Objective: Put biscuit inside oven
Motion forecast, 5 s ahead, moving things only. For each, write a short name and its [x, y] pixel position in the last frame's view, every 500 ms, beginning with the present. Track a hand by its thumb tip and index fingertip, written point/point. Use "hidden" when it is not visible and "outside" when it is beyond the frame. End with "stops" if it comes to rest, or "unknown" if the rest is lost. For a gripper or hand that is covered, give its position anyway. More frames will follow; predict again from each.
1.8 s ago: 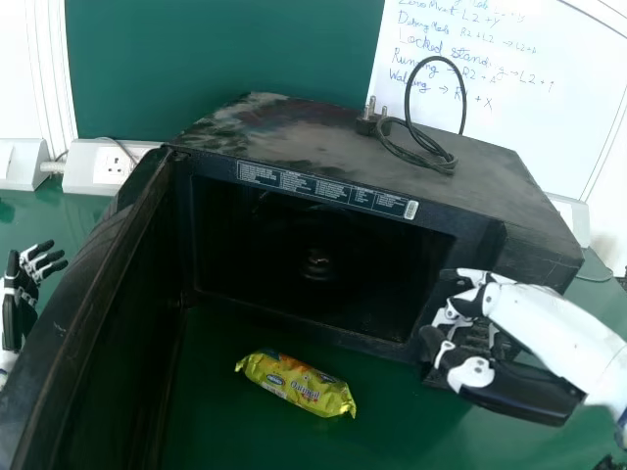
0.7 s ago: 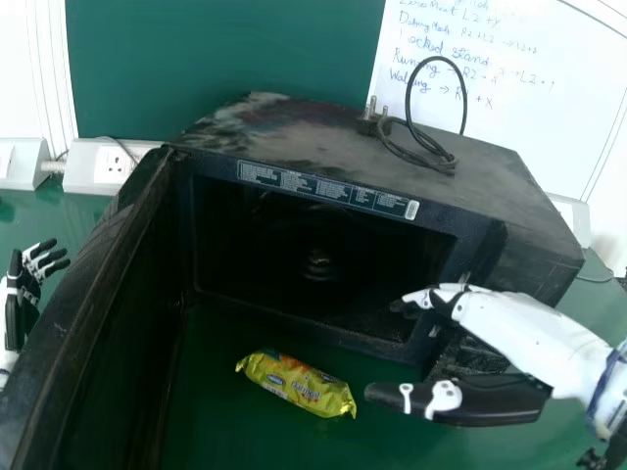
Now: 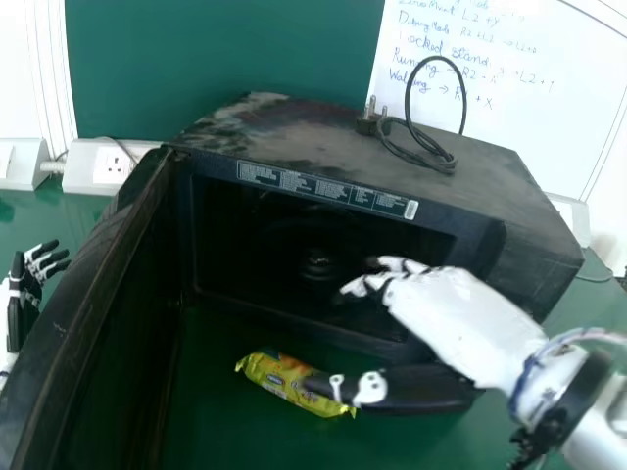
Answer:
right robot hand: [301, 383]/[333, 301] [282, 390]/[310, 317] [270, 394]/[295, 328] [266, 405]/[291, 338] [269, 420]/[297, 352] [281, 418]/[314, 359] [275, 417]/[311, 358] [262, 412]/[298, 353] [261, 406]/[294, 351] [265, 400]/[294, 351] [267, 402]/[293, 357]

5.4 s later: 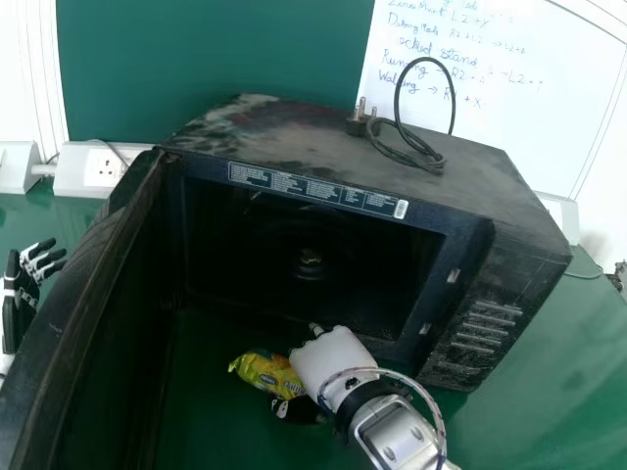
yellow biscuit packet: [289, 384] [277, 385] [266, 385] [262, 384] [259, 381] [257, 378] [256, 375] [264, 365] [271, 339] [279, 303] [285, 281]
black microwave oven door: [100, 339] [90, 341] [81, 344] [78, 344] [76, 343] [74, 343] [74, 341] [82, 339] [90, 336] [95, 336] [95, 335]
right robot hand: [269, 402]/[293, 361] [251, 415]/[279, 358] [242, 417]/[269, 357] [238, 414]/[265, 357] [238, 406]/[264, 357] [238, 397]/[263, 356] [240, 390]/[264, 355] [247, 380]/[273, 344] [256, 353]/[285, 317] [264, 317]/[295, 283] [270, 293]/[301, 263]

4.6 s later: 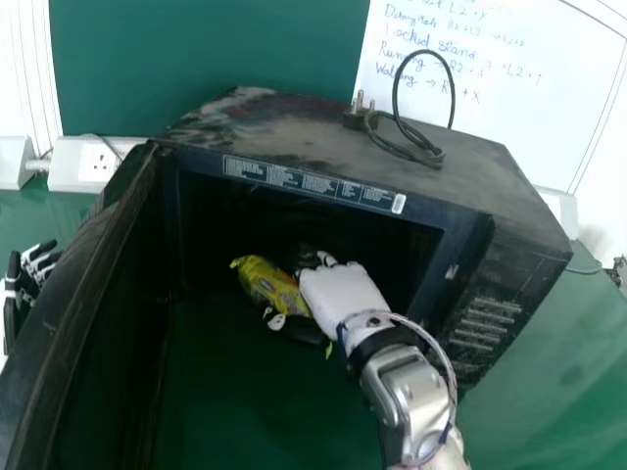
yellow biscuit packet: [279, 297] [287, 277] [286, 261] [280, 251] [284, 244] [275, 251] [275, 254] stops
right robot hand: [265, 310]/[296, 277] [271, 289]/[303, 260] [271, 271]/[302, 246] [265, 261]/[294, 238] [268, 254]/[297, 233] [256, 250]/[292, 219] [245, 268]/[284, 229] [239, 296]/[276, 249] [243, 323]/[278, 274] [250, 350]/[284, 301] [256, 377]/[289, 328]

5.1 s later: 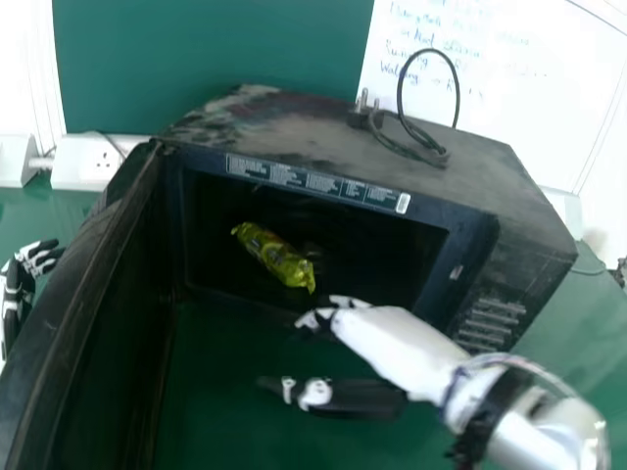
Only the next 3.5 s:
black microwave oven door: [97, 333] [104, 336] [142, 340] [210, 336] [252, 320] [295, 304] [314, 289] [318, 273]
left robot hand: [15, 260]/[58, 242] [25, 317]/[50, 223] [71, 372]/[68, 209] [143, 403]/[121, 222] [175, 398]/[170, 265] [207, 392]/[219, 309] [227, 374]/[240, 313] [241, 347]/[244, 292]
right robot hand: [258, 382]/[290, 333] [328, 389]/[365, 344] [435, 381]/[436, 342] [534, 359]/[481, 324] [540, 351]/[494, 310] [546, 343]/[507, 297] [548, 338]/[512, 291] [546, 336]/[511, 290]

